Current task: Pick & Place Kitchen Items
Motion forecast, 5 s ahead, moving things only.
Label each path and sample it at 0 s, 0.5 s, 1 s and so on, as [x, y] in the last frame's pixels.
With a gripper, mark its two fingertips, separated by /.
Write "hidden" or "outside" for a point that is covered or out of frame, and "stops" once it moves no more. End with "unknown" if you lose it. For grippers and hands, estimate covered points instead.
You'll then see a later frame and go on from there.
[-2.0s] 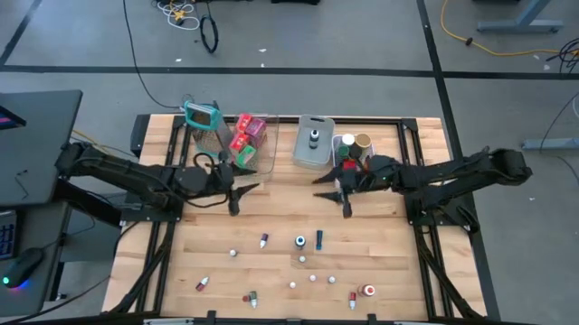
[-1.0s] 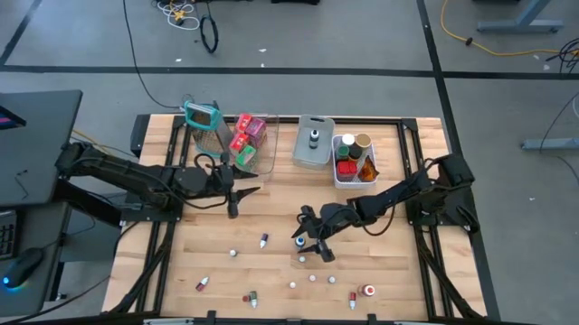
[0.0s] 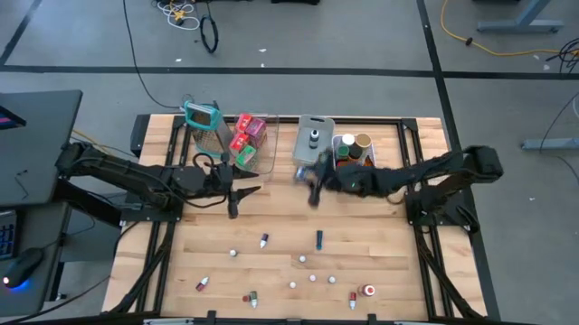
dark bottle with blue and white cap: [300, 174] [321, 132] stops
robot's right gripper: [294, 175]/[296, 167] [320, 120]/[325, 115] [321, 121]/[327, 118] [322, 120]/[329, 115] [318, 117]/[326, 110] [310, 172]/[313, 162] [310, 180]/[312, 169] stops

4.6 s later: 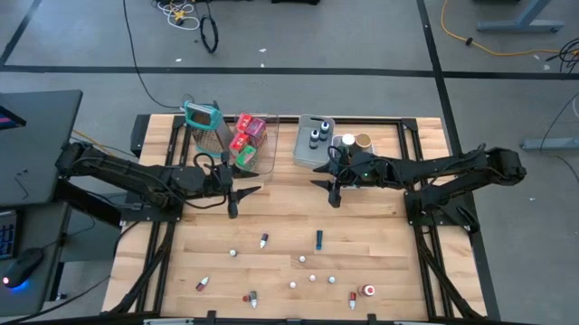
red sauce bottle with white cap: [366, 291] [366, 291] [366, 291] [366, 291] [366, 291] [366, 291] [366, 291] hidden hidden [324, 210] [307, 178]
robot's right gripper: [311, 181]/[313, 171] [312, 182]/[314, 172] [308, 194]/[309, 182] [326, 248]/[321, 236] [358, 285]/[347, 276] [361, 288]/[350, 279] [378, 308]/[368, 303] [367, 303]/[360, 299] [345, 286]/[340, 281] [316, 206]/[317, 198] [302, 158]/[302, 158]

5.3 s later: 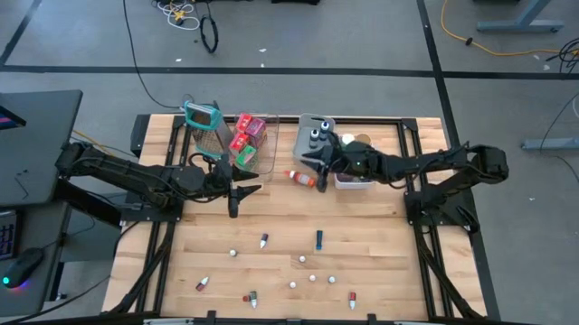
red sauce bottle with white cap: [301, 178] [301, 178] [301, 178] [303, 178] [308, 175] [315, 171] [321, 168] [326, 165] [325, 166] [322, 163] [313, 162]
robot's left gripper: [259, 175]/[261, 186] [259, 174]/[261, 185] [259, 175]/[261, 185] [259, 175]/[261, 186] [259, 175]/[261, 186] [271, 171]/[273, 182] [293, 157]/[295, 168] [315, 163]/[315, 174] [316, 158]/[316, 172] [317, 152]/[318, 170] [314, 150]/[316, 165]
robot's right gripper: [301, 160]/[302, 155] [296, 175]/[299, 165] [297, 185]/[301, 173] [304, 184]/[309, 172] [303, 187]/[306, 180] [317, 170]/[319, 161] [322, 174]/[323, 164] [322, 173]/[324, 163] [322, 173]/[324, 163] [319, 171]/[321, 161] [311, 171]/[313, 161]

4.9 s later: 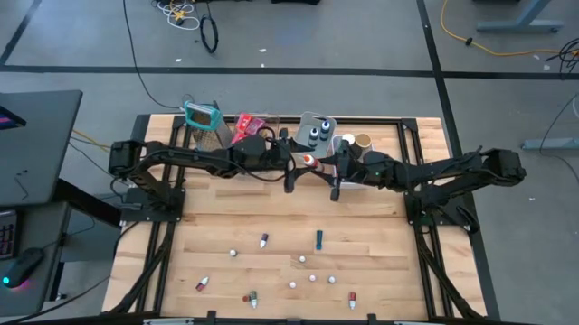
red sauce bottle with white cap: [313, 162] [313, 160] [305, 136] [304, 125] [307, 125] hidden hidden [308, 132] stops
robot's left gripper: [314, 150]/[316, 167] [314, 152]/[316, 161] [301, 123]/[306, 128] [307, 115]/[311, 119] [307, 118]/[312, 122] [305, 118]/[313, 124] [304, 124]/[309, 131] [274, 140]/[277, 153] [260, 166]/[261, 179] stops
robot's right gripper: [310, 171]/[313, 161] [311, 168]/[314, 158] [324, 152]/[334, 139] [325, 149]/[335, 135] [325, 150]/[335, 136] [325, 150]/[335, 136] [318, 162]/[325, 147] [324, 217]/[318, 201] [324, 243]/[315, 229] [320, 248]/[311, 236] [317, 245]/[314, 241]

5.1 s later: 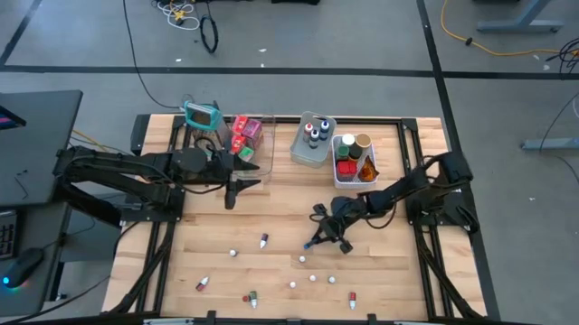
dark teal tube: [312, 243] [317, 142] [309, 143] hidden hidden hidden [313, 152] [313, 152] hidden [313, 152] [313, 152]
robot's right gripper: [315, 243]/[312, 239] [317, 151]/[320, 146] [310, 149]/[313, 145] [308, 149]/[312, 142] [300, 148]/[306, 138] [295, 142]/[301, 132] [291, 137]/[298, 128] [290, 137]/[298, 128] [284, 169]/[287, 160] [292, 228]/[288, 216] [304, 253]/[298, 241]

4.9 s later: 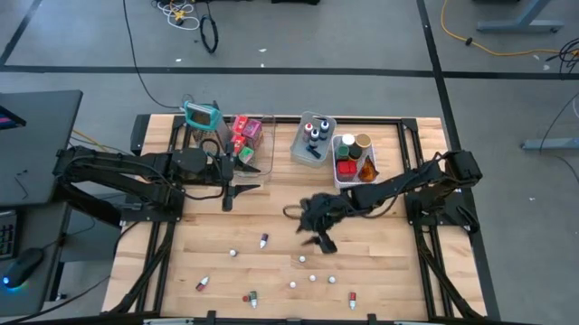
small white-capped dropper bottle: [302, 259] [302, 259] [296, 248] [290, 237] [287, 218] [296, 172] [302, 144] hidden hidden hidden [310, 150]
robot's right gripper: [302, 245]/[297, 232] [301, 266]/[295, 254] [302, 268]/[296, 257] [299, 263]/[297, 258] [278, 214]/[279, 210] [289, 152]/[291, 148] [301, 142]/[304, 138] [302, 145]/[304, 142] [302, 149]/[305, 145] [289, 152]/[292, 145] [281, 185]/[281, 176]

